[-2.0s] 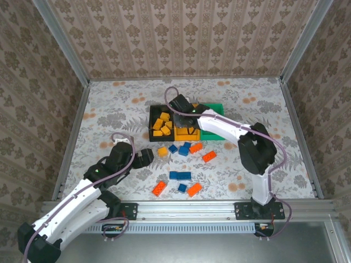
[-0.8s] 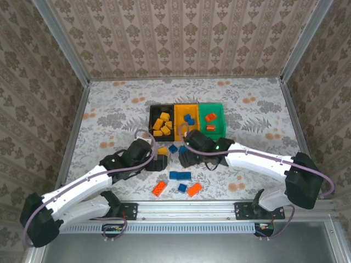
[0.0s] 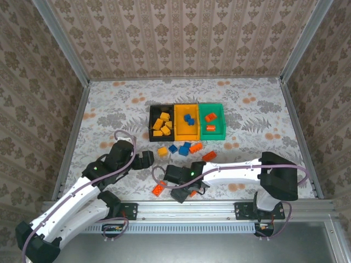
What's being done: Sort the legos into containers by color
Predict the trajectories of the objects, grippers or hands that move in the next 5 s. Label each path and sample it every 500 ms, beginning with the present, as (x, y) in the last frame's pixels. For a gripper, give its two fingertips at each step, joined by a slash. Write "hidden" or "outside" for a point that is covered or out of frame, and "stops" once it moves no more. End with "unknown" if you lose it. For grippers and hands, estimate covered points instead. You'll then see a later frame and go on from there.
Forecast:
long blue lego brick: hidden hidden hidden (184, 175) (184, 175) hidden hidden hidden hidden hidden (189, 129)
robot's left gripper: (131, 157)/(150, 155) (131, 157)/(150, 155) (133, 157)/(152, 155) (137, 156)/(155, 155) (148, 157)/(166, 159) (178, 165)/(190, 180) (180, 170)/(187, 180) (184, 171)/(188, 177) (183, 127)/(188, 130) (183, 114)/(192, 117) (175, 113)/(194, 115)
robot's right gripper: (178, 195)/(186, 183) (182, 191)/(187, 183) (180, 164)/(185, 160) (179, 125)/(185, 124) (178, 123)/(193, 121) (195, 131)/(211, 131) (200, 130)/(216, 130) (204, 127)/(219, 128) (210, 129)/(225, 131) (211, 132)/(226, 134) (207, 144)/(223, 144)

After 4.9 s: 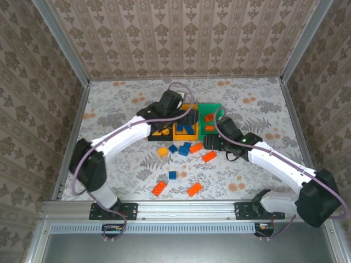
orange lego brick: (209, 157) (209, 157) (209, 157) (213, 159) (216, 145) (211, 128) (204, 119) stops
robot's left gripper: (176, 113)/(195, 115) (164, 136)/(182, 140) (152, 143)/(171, 146) (148, 144)/(166, 146) (145, 149)/(164, 151) (145, 153)/(164, 155) (146, 155)/(164, 157) (141, 154)/(160, 155) (139, 155)/(157, 155) stops
robot's right gripper: (207, 141)/(223, 142) (203, 154)/(219, 157) (203, 150)/(217, 155) (211, 156)/(218, 158) (215, 147)/(220, 148) (209, 118)/(215, 119) (204, 110)/(218, 113) (193, 146)/(212, 143) (187, 195)/(203, 181) (189, 195)/(200, 184) (194, 182)/(204, 175)

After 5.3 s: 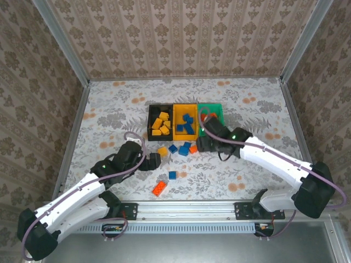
orange lego brick: (159, 188) (159, 188) (159, 188) (159, 188) (160, 190) hidden hidden hidden hidden (204, 117) (204, 117)
robot's left gripper: (139, 157)/(157, 157) (139, 158)/(158, 158) (145, 164)/(163, 167) (153, 181)/(166, 188) (158, 185)/(164, 188) (178, 142)/(183, 144) (207, 109)/(212, 111) (212, 102)/(226, 107) (188, 104)/(206, 110) (162, 158)/(180, 164) (166, 170)/(179, 175)
robot's right gripper: (201, 144)/(213, 142) (205, 114)/(216, 116) (197, 114)/(214, 118) (201, 121)/(219, 125) (209, 118)/(227, 124) (219, 128)/(236, 135) (222, 136)/(240, 143) stops

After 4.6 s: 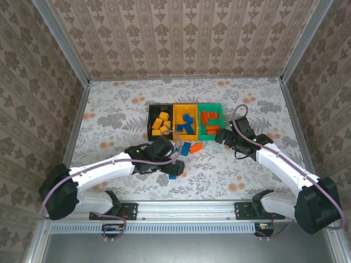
small blue lego brick: (173, 175) hidden hidden hidden hidden (190, 122) stops
orange lego brick: (196, 147) (196, 147) (196, 147) (196, 147) (196, 147) (196, 147) (196, 148) (196, 150) hidden hidden (210, 123)
robot's left gripper: (162, 161)/(180, 167) (166, 170)/(178, 175) (170, 173)/(175, 175) (178, 138)/(183, 139) (188, 111)/(193, 113) (179, 110)/(196, 114) (159, 136)/(178, 141) (148, 145)/(167, 148) (146, 147)/(165, 150) (145, 154)/(163, 156) (145, 155)/(164, 157)
robot's right gripper: (220, 137)/(237, 144) (220, 136)/(238, 143) (220, 137)/(238, 144) (220, 137)/(238, 144) (221, 137)/(238, 144) (211, 140)/(227, 146) (196, 141)/(207, 147) (195, 145)/(202, 150) (207, 149)/(211, 151) (217, 122)/(221, 123) (209, 116)/(215, 117)

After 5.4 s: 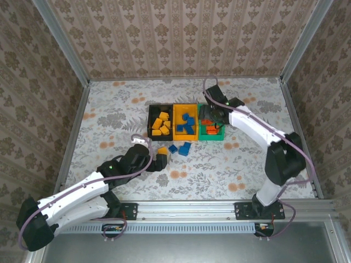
small blue lego brick: (183, 151) (183, 151) (183, 151) hidden hidden (184, 119) (180, 125) stops
robot's left gripper: (145, 156)/(164, 157) (144, 157)/(163, 157) (142, 158)/(160, 159) (141, 159)/(159, 159) (141, 160)/(159, 160) (142, 158)/(160, 158) (147, 151)/(163, 152) (154, 150)/(169, 152) (158, 151)/(167, 151) (154, 143)/(162, 143) (157, 115)/(165, 116)
robot's right gripper: (204, 115)/(219, 117) (181, 144)/(199, 145) (180, 147)/(193, 148) (188, 151)/(195, 152) (189, 129)/(197, 130) (183, 117)/(191, 118) (183, 118)/(199, 120) (191, 124)/(207, 127) (191, 122)/(207, 126) (195, 123)/(212, 127) (202, 126)/(218, 131)

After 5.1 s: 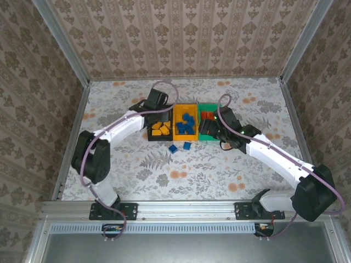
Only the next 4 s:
robot's left gripper: (158, 114)/(166, 114) (155, 112)/(170, 112) (164, 140)/(183, 146) (162, 151)/(178, 155) (164, 148)/(175, 151) (170, 151)/(176, 153) (180, 119)/(186, 120) (180, 115)/(192, 117) (182, 131)/(199, 137)
robot's right gripper: (203, 126)/(219, 130) (206, 125)/(222, 130) (207, 125)/(223, 131) (208, 126)/(224, 131) (209, 124)/(225, 130) (210, 124)/(226, 130) (213, 126)/(229, 132) (215, 127)/(231, 133) (217, 127)/(233, 134)

